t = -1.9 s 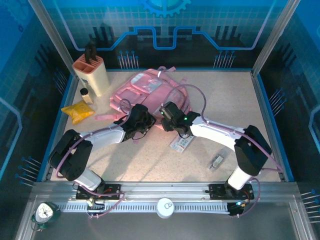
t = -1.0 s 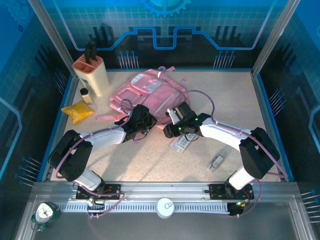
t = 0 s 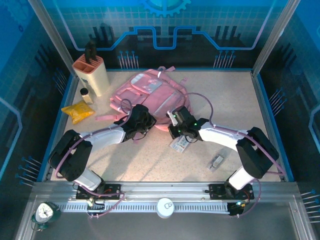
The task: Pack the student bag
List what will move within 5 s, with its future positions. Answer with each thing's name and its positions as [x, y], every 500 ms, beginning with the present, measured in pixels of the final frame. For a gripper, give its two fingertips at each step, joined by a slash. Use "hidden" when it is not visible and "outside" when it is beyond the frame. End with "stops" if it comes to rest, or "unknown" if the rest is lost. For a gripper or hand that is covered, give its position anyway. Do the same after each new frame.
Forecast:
robot's left gripper: [153, 121]/[154, 120] [150, 116]/[151, 115] [141, 116]/[146, 109] [150, 126]/[152, 122] [133, 118]/[133, 117] [128, 124]/[134, 116] [152, 134]/[158, 123] [152, 132]/[154, 128] [150, 129]/[150, 129] [116, 131]/[116, 131] [140, 142]/[147, 132]
robot's right gripper: [171, 129]/[172, 128] [179, 126]/[179, 126] [161, 130]/[161, 130] [161, 130]/[161, 130] [176, 126]/[176, 126] [170, 130]/[170, 130] [169, 130]/[169, 130] [164, 131]/[168, 130] [170, 126]/[171, 126] [183, 117]/[183, 117] [174, 121]/[174, 121]

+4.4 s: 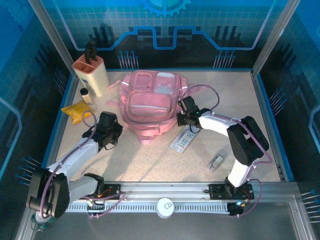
pink backpack: [152, 102] [150, 102] [150, 102] [144, 103] [140, 104] [139, 104] [139, 104] [139, 104] [138, 104] [138, 103] [140, 102]
robot's left gripper: [119, 130]/[120, 130] [136, 139]/[142, 131] [147, 135]/[149, 131] [126, 134]/[126, 133] [115, 136]/[119, 131] [136, 126]/[142, 122] [150, 126]/[154, 122] [153, 132]/[154, 131] [153, 133]/[154, 132] [149, 133]/[152, 132] [139, 125]/[146, 122]
robot's right gripper: [182, 118]/[182, 118] [174, 121]/[174, 121] [174, 121]/[174, 121] [174, 120]/[174, 120] [169, 117]/[177, 116] [165, 104]/[174, 106] [163, 105]/[170, 108] [161, 105]/[168, 108] [163, 105]/[164, 106] stops

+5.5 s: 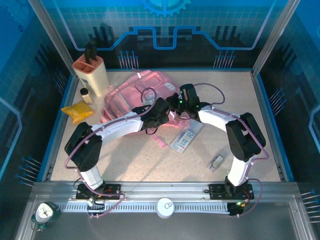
pink backpack: [141, 101] [142, 101] [140, 101] [142, 101] [143, 101] [143, 101] [145, 101] [146, 101] [146, 101] [148, 101] [150, 102]
robot's left gripper: [155, 120]/[163, 117] [151, 113]/[159, 109] [148, 115]/[154, 113] [150, 114]/[157, 112] [153, 112]/[154, 112] [153, 115]/[153, 115] [151, 120]/[151, 120] [143, 129]/[145, 129] [144, 129]/[144, 129] [145, 127]/[145, 127] [154, 124]/[154, 124]
robot's right gripper: [165, 103]/[165, 103] [165, 102]/[165, 103] [163, 103]/[163, 103] [163, 102]/[164, 102] [165, 100]/[165, 101] [167, 100]/[167, 101] [168, 100]/[169, 100] [171, 97]/[171, 97] [171, 97]/[171, 97] [178, 81]/[180, 83] [161, 111]/[167, 116]

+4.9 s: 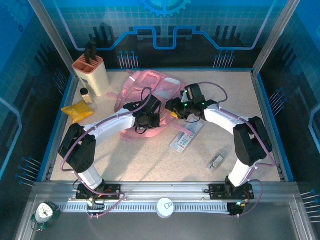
robot's left gripper: [154, 124]/[154, 124] [152, 123]/[152, 123] [136, 123]/[136, 123] [152, 125]/[152, 125] [150, 126]/[150, 126] [129, 121]/[129, 121] [128, 112]/[128, 112] [136, 112]/[136, 112] [138, 112]/[139, 112] [133, 109]/[134, 109] [150, 122]/[157, 122]
robot's right gripper: [165, 109]/[171, 113] [158, 114]/[159, 114] [170, 100]/[170, 100] [166, 104]/[172, 109] [163, 107]/[164, 107] [171, 102]/[171, 102] [171, 99]/[171, 99] [163, 98]/[167, 102] [166, 103]/[167, 104] [168, 106]/[168, 106] [179, 116]/[186, 121]

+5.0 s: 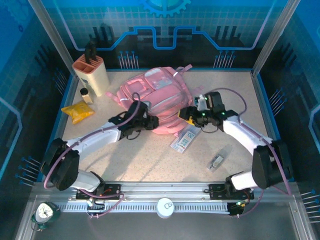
pink backpack: [155, 99] [156, 99] [156, 99] [156, 99] [156, 99] [155, 98] [155, 99] [157, 104] [158, 106] stops
ruler set in clear packet: [187, 135] [187, 136] [189, 136] [191, 134] [197, 126] [204, 119] [196, 118] [177, 112] [165, 108] [164, 109] [163, 106]
robot's left gripper: [149, 122]/[156, 122] [168, 143]/[172, 143] [175, 144]/[175, 144] [177, 146]/[177, 146] [172, 124]/[179, 126] [164, 108]/[171, 115] [163, 104]/[163, 104] [160, 93]/[161, 93] [161, 94]/[161, 94] [162, 95]/[163, 95] [164, 96]/[164, 96]
robot's right gripper: [179, 116]/[186, 120] [188, 143]/[195, 148] [187, 142]/[193, 147] [186, 141]/[187, 142] [197, 131]/[197, 132] [202, 128]/[202, 128] [201, 125]/[201, 125] [175, 117]/[176, 117] [163, 116]/[164, 116] [169, 124]/[174, 125] [168, 118]/[169, 118]

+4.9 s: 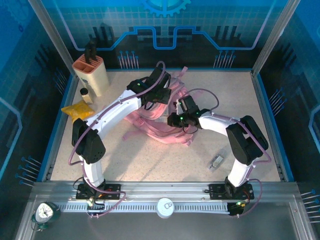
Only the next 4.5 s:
pink backpack: [158, 106] [161, 108] [162, 107] [162, 107] [163, 107] [165, 105] [166, 103] stops
robot's left gripper: [164, 95]/[164, 95] [164, 102]/[172, 103] [135, 115]/[141, 112] [137, 120]/[143, 116] [144, 119]/[144, 118] [156, 118]/[156, 118] [160, 120]/[160, 120] stops
robot's right gripper: [168, 123]/[169, 123] [182, 117]/[187, 117] [177, 137]/[184, 136] [172, 137]/[181, 136] [172, 132]/[182, 133] [180, 107]/[192, 110] [168, 131]/[177, 130] [161, 132]/[167, 130] [164, 129]/[169, 128] [166, 127]/[166, 127]

